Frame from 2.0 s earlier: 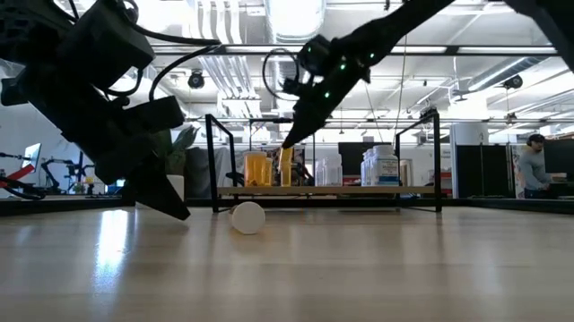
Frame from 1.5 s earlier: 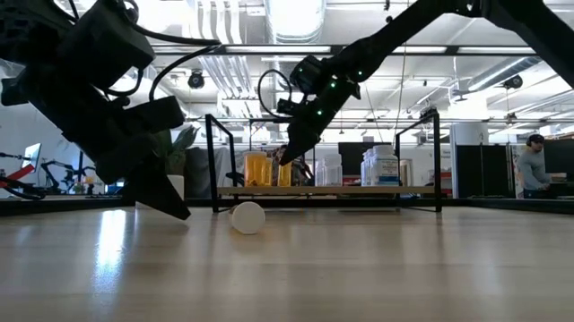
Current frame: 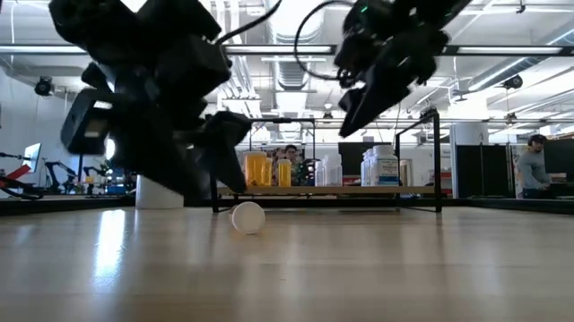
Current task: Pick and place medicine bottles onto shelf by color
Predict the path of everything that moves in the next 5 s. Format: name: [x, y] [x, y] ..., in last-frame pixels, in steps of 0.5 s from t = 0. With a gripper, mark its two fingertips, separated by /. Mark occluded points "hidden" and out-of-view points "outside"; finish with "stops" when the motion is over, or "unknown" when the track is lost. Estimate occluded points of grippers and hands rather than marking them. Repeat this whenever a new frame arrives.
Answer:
amber pill bottle with white cap: [247, 217] [238, 211] [264, 181] [285, 114] [287, 97] [287, 99] [293, 117] [294, 131] [285, 146] [283, 170] [284, 172]
robot's left gripper: [241, 187]/[205, 193] [248, 226]/[224, 234] [252, 205]/[247, 207] [291, 112]/[290, 108] [292, 106]/[292, 102] [292, 107]/[291, 103] [278, 147]/[275, 148] [227, 184]/[229, 191] [227, 184]/[230, 189] [228, 190]/[231, 196] [230, 191]/[234, 198]
robot's right gripper: [352, 127]/[341, 136] [382, 116]/[374, 126] [385, 123]/[371, 135] [307, 136]/[308, 139] [305, 83]/[308, 88] [303, 82]/[304, 85] [310, 108]/[311, 110] [304, 105]/[307, 104] [291, 146]/[295, 145] [285, 158]/[289, 157] [286, 160]/[290, 157]

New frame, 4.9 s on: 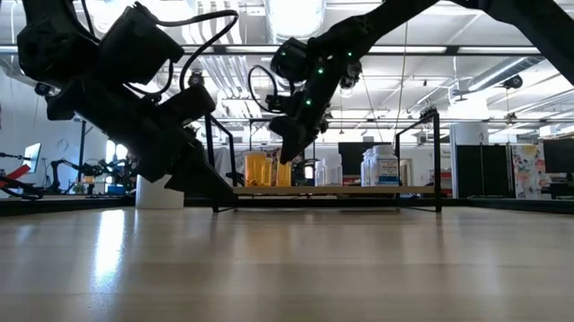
robot's left gripper: [230, 192]/[234, 198] [231, 191]/[234, 197] [232, 187]/[235, 191] [253, 150]/[260, 145] [269, 93]/[273, 74] [215, 69]/[215, 68] [179, 83]/[179, 83] [155, 77]/[155, 77] [151, 97]/[151, 97] [154, 126]/[154, 126] [153, 142]/[153, 142]
robot's right gripper: [286, 161]/[290, 159] [286, 157]/[292, 153] [334, 112]/[335, 114] [419, 67]/[419, 67] [453, 58]/[453, 58] [467, 76]/[467, 76] [465, 79]/[465, 79] [457, 91]/[457, 91] [454, 94]/[454, 94] [446, 101]/[446, 101] [446, 100]/[446, 100]

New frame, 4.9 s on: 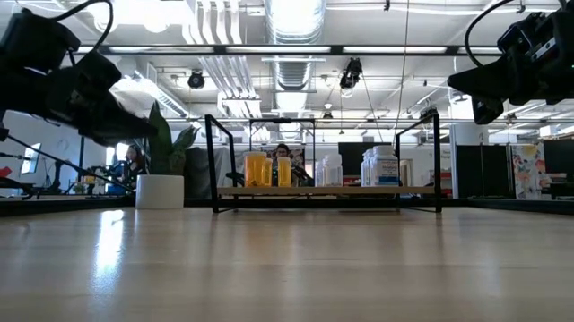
robot's left gripper: [153, 139]/[153, 139] [152, 148]/[152, 148] [151, 150]/[151, 150] [147, 129]/[147, 129] [132, 81]/[132, 81] [141, 77]/[141, 77] [143, 67]/[143, 67] stops
robot's right gripper: [446, 101]/[446, 101] [446, 100]/[446, 100] [446, 100]/[446, 100] [446, 100]/[446, 100] [446, 100]/[446, 100] [446, 100]/[446, 100] [446, 100]/[446, 100] [446, 100]/[446, 100] [448, 99]/[448, 99] [460, 88]/[460, 88] [460, 94]/[460, 94]

